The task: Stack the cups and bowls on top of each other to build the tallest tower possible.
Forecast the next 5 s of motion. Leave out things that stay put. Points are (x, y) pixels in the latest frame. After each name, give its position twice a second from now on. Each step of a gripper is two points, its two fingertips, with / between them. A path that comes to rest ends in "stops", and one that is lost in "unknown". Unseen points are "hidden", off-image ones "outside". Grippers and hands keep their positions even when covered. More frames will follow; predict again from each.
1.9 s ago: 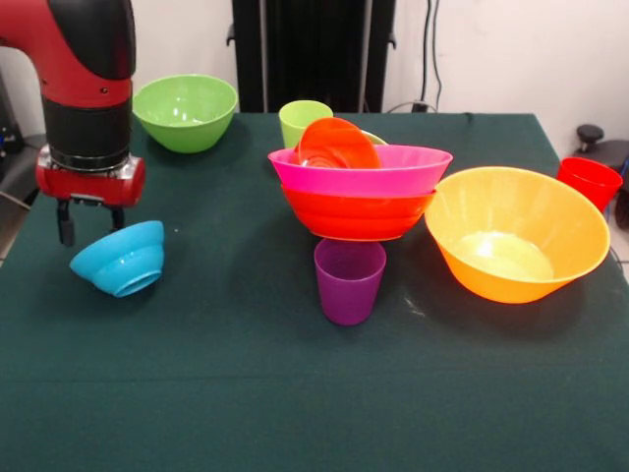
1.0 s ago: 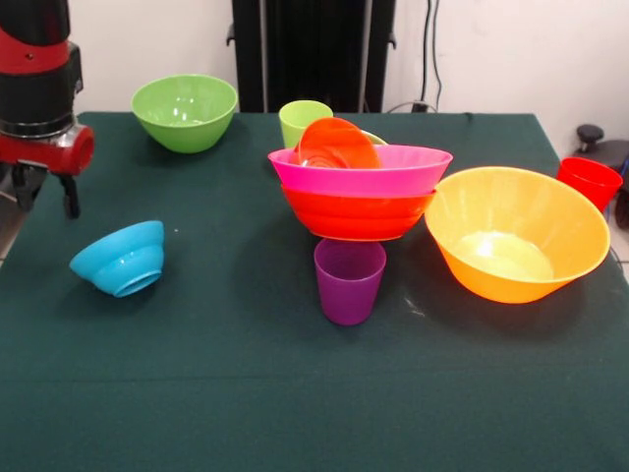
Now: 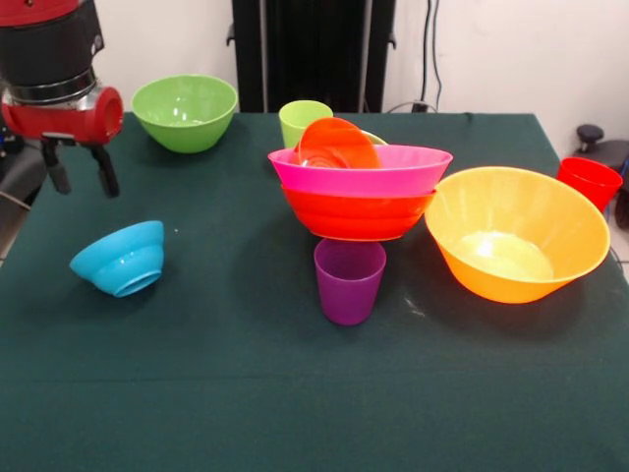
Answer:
small blue bowl: (120, 259) (120, 259) (120, 259) (120, 259) (120, 259) (120, 259) (145, 257) (109, 274) (67, 263) (39, 190) (62, 105)
gripper: (112, 196)/(78, 192) (150, 192)/(116, 191) (172, 212)/(138, 212) (182, 237)/(149, 238) (188, 242)/(156, 243) (198, 253)/(166, 254) (210, 275)/(185, 275) (159, 286)/(159, 286) (117, 279)/(117, 279) (82, 207)/(82, 207) (114, 118)/(114, 118)

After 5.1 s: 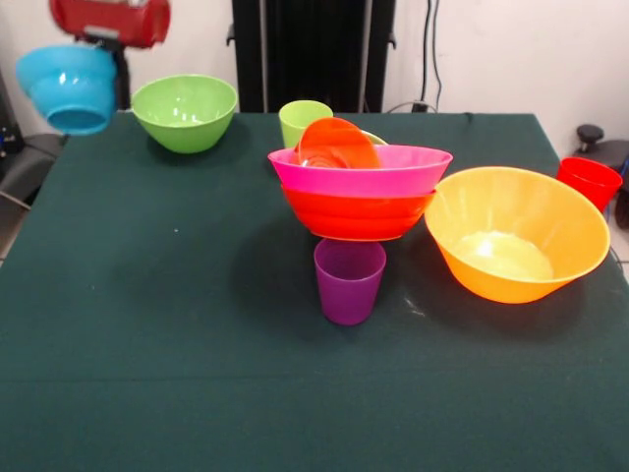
small blue bowl: (69, 88) (166, 56) (277, 62) (323, 79) (323, 88) (323, 96) (346, 101) (361, 148) (357, 159) stops
gripper: (124, 106)/(124, 106) (230, 74)/(230, 74) (341, 80)/(341, 80) (373, 102)/(373, 102) (360, 111)/(360, 111) (357, 116)/(357, 116) (389, 120)/(389, 120) (412, 126)/(377, 118) (396, 124)/(362, 114) (392, 123)/(359, 114) (389, 124)/(355, 113)

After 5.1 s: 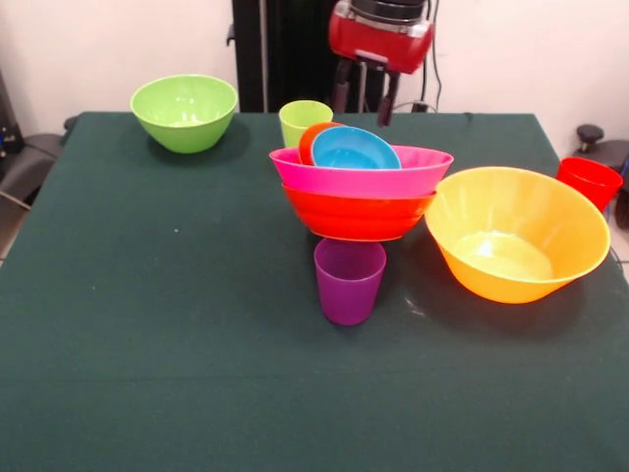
gripper: (386, 124)/(353, 113) (310, 117)/(281, 104) (240, 109)/(214, 95) (225, 111)/(200, 97) (218, 131)/(194, 119) (230, 135)/(207, 124) (232, 121)/(209, 109) (231, 111)/(207, 99) (238, 113)/(215, 102) (255, 114)/(232, 104) (261, 110)/(239, 101)

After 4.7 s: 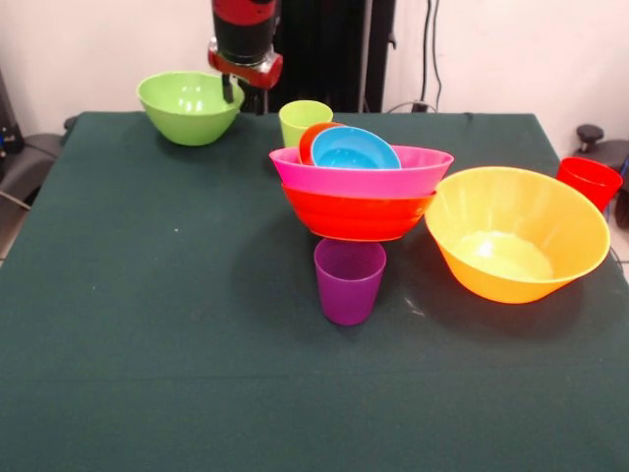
green bowl: (191, 107) (193, 105) (194, 101) (182, 92) (165, 88) (153, 88) (143, 103) (148, 112) (166, 107) (195, 83) (221, 51)
gripper: (261, 112)/(238, 103) (259, 108)/(237, 98) (250, 109)/(228, 100) (236, 123)/(214, 114) (209, 112)/(204, 110) (201, 111)/(197, 109) (190, 117)/(189, 116) (191, 126)/(191, 126) (211, 116)/(211, 116) (248, 88)/(248, 88) (274, 53)/(274, 53)

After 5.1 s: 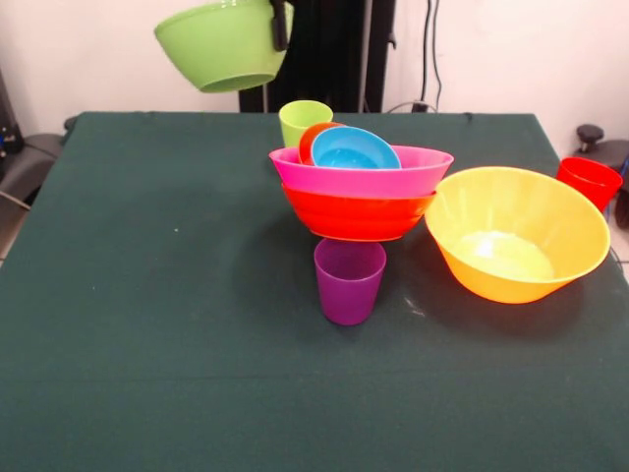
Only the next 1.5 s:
green bowl: (226, 44) (249, 49) (294, 75) (309, 80)
gripper: (277, 49)/(277, 49) (305, 51)/(305, 51) (360, 78)/(360, 78) (367, 78)/(367, 78)

